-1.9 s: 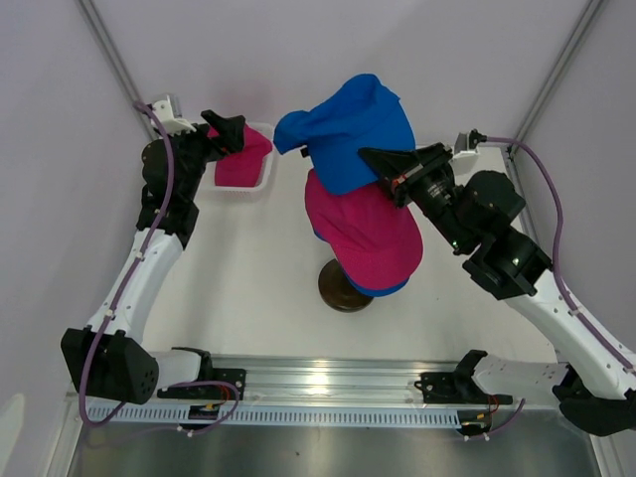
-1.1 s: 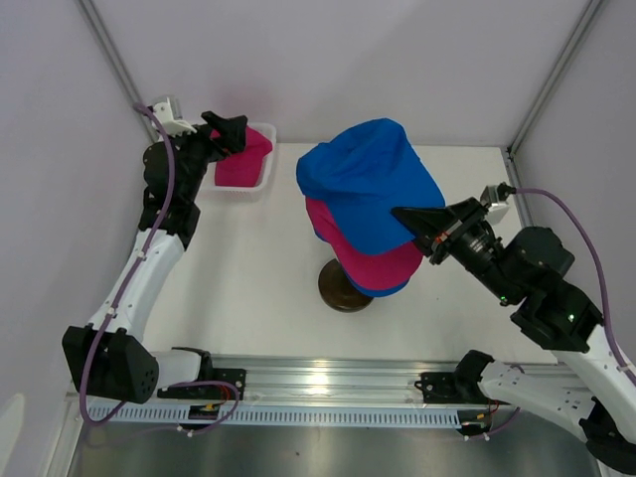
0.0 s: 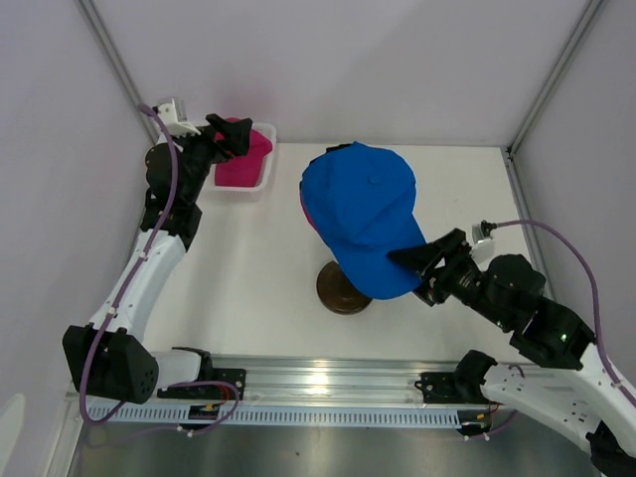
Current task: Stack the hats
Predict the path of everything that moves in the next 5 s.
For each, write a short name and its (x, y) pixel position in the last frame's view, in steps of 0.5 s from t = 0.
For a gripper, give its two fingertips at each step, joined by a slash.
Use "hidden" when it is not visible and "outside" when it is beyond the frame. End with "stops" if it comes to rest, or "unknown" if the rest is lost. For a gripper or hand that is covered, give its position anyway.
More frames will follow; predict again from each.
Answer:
pink cap with black strap: (240, 155) (240, 155) (240, 155) (240, 155) (239, 155) (235, 156) (233, 156) (233, 156) (233, 152) (255, 94) (315, 39)
robot's left gripper: (218, 125)/(249, 119) (217, 127)/(250, 123) (203, 124)/(236, 115) (214, 128)/(243, 120) (224, 141)/(250, 137) (243, 130)/(243, 130) (194, 123)/(220, 110) (199, 159)/(218, 144) (225, 141)/(225, 141) (226, 70)/(226, 70) (319, 26)/(319, 26)
robot's right gripper: (389, 252)/(396, 271) (433, 233)/(458, 254) (464, 179)/(494, 203) (438, 152)/(464, 170) (433, 151)/(458, 168) (426, 141)/(450, 157) (415, 135)/(437, 148) (406, 135)/(428, 147) (399, 130)/(421, 141) (399, 114)/(415, 125) (412, 113)/(414, 123)

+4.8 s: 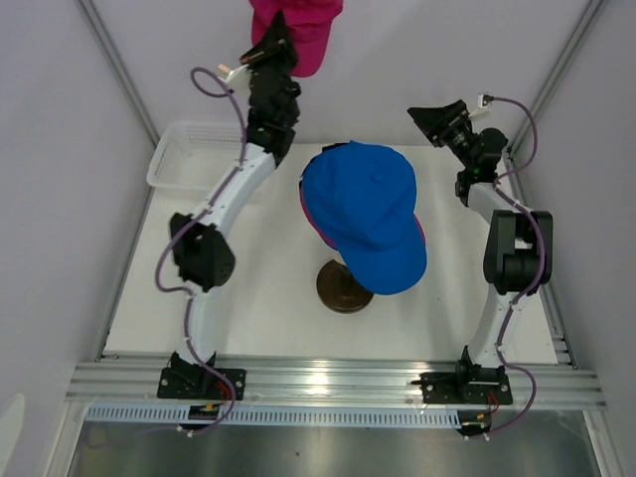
blue cap: (364, 215) (377, 219) stops
pink cap with black strap: (295, 22) (358, 75) (349, 70) (352, 70) (371, 67) (414, 85) (412, 129) (409, 99) (385, 42) (352, 49) (341, 109)
pink cap: (363, 223) (376, 225) stops
robot's left gripper: (279, 12)/(279, 12) (347, 66)/(347, 66) (335, 62)/(335, 62) (335, 65)/(335, 65) (326, 92)/(321, 86) (246, 113)/(253, 93) (250, 108)/(285, 111) (257, 112)/(292, 120) (252, 116)/(286, 122) (230, 118)/(263, 121) (232, 120)/(264, 126)
robot's right gripper: (410, 109)/(416, 119) (394, 113)/(395, 119) (370, 112)/(371, 117) (356, 105)/(355, 106) (367, 105)/(367, 105) (422, 100)/(422, 100) (418, 181)/(418, 181) (419, 115)/(419, 115) (383, 50)/(383, 50) (374, 93)/(374, 93) (362, 150)/(362, 150)

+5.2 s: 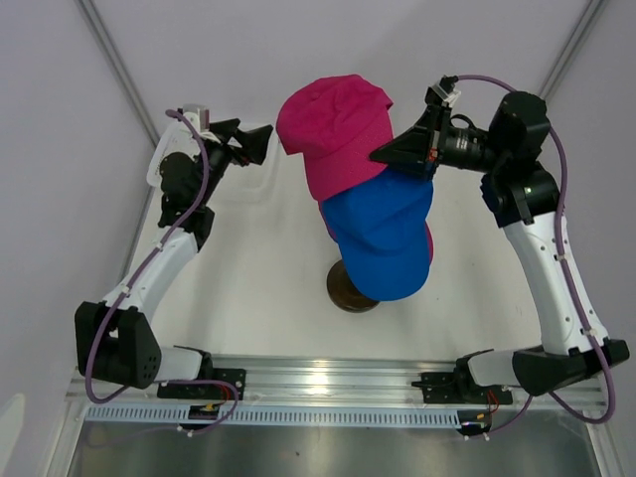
pink cap with black strap: (336, 134) (346, 154) (361, 182) (372, 198) (369, 200) (370, 200) (369, 200) (368, 201) (366, 203) (354, 192) (369, 185)
robot's right gripper: (370, 157)/(370, 157) (390, 178)/(390, 178) (406, 218)/(406, 218) (413, 237)/(413, 237) (420, 221)/(427, 233) (424, 251)/(428, 257) (441, 237)/(436, 242) (405, 236)/(403, 243) (406, 239)/(406, 239) (397, 220)/(397, 220) (411, 210)/(411, 210)

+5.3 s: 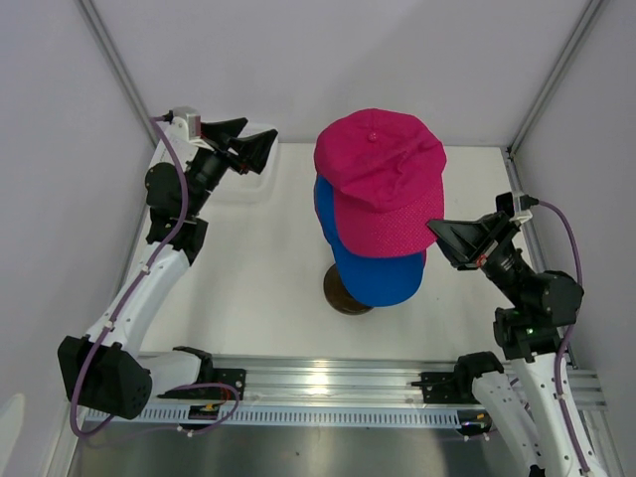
pink cap with black strap: (382, 182) (378, 196) (374, 209) (372, 213) (375, 214) (373, 225) (369, 229) (368, 229) (369, 229) (356, 214) (320, 141)
robot's left gripper: (246, 119)/(274, 129) (247, 119)/(275, 129) (247, 119)/(276, 130) (247, 119)/(276, 131) (252, 121)/(280, 134) (262, 117)/(288, 138) (268, 147)/(287, 174) (298, 209)/(307, 246) (320, 195)/(347, 226) (331, 192)/(331, 192) (285, 131)/(285, 131)
robot's right gripper: (428, 219)/(428, 219) (414, 232)/(414, 232) (422, 240)/(422, 240) (417, 249)/(417, 249) (417, 237)/(421, 249) (425, 227)/(430, 236) (413, 210)/(413, 210) (405, 208)/(405, 208) (405, 207)/(405, 207) (407, 209)/(409, 212) (420, 201)/(432, 198)

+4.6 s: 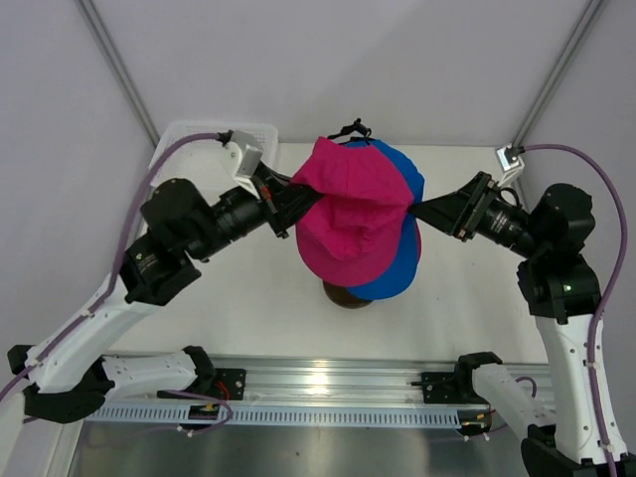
pink cap with black strap: (353, 210) (305, 107) (308, 51) (351, 39) (367, 26) (371, 24) (385, 25) (399, 27) (364, 87) (368, 89) (351, 73)
robot's left gripper: (326, 186)/(326, 186) (259, 84)/(259, 84) (284, 34)/(284, 34) (329, 16)/(329, 16) (339, 5)/(339, 5) (338, 1)/(338, 1) (340, 19)/(340, 19) (235, 36)/(242, 8) (250, 108)/(275, 99) (254, 127)/(281, 145) (291, 101)/(321, 113)
robot's right gripper: (410, 207)/(417, 210) (418, 195)/(435, 191) (419, 102)/(437, 85) (420, 68)/(417, 70) (425, 73)/(417, 80) (401, 67)/(391, 72) (388, 58)/(388, 58) (405, 43)/(405, 43) (360, 115)/(360, 115) (375, 100)/(375, 100) (347, 89)/(347, 89)

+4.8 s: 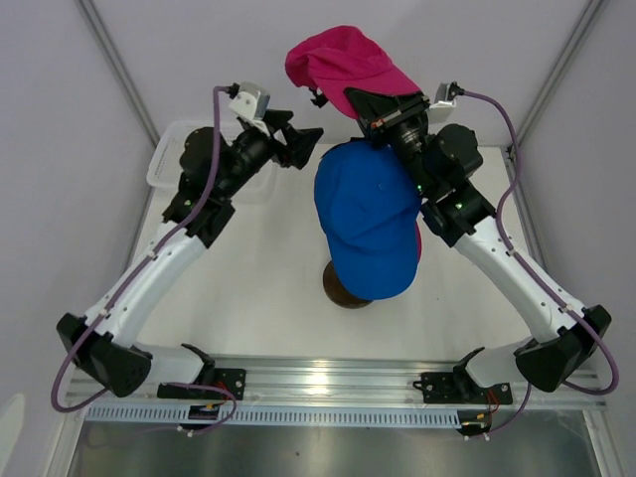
pink cap with black strap: (351, 73) (350, 73) (352, 71) (374, 83) (358, 96) (351, 129) (360, 165) (378, 181) (379, 189) (375, 196) (375, 198)
robot's left gripper: (292, 112)/(320, 127) (290, 73)/(324, 82) (307, 69)/(327, 72) (323, 104)/(323, 104) (295, 110)/(314, 135) (248, 111)/(274, 130) (225, 112)/(253, 128) (230, 117)/(258, 134) (232, 119)/(260, 136) (238, 120)/(266, 140) (242, 121)/(269, 141)
robot's right gripper: (349, 89)/(349, 89) (349, 87)/(349, 87) (351, 89)/(351, 89) (379, 82)/(379, 82) (361, 94)/(361, 94) (347, 139)/(347, 139) (357, 200)/(357, 200) (389, 211)/(389, 211) (381, 239)/(381, 239) (373, 261)/(377, 265) (410, 257)/(415, 261)

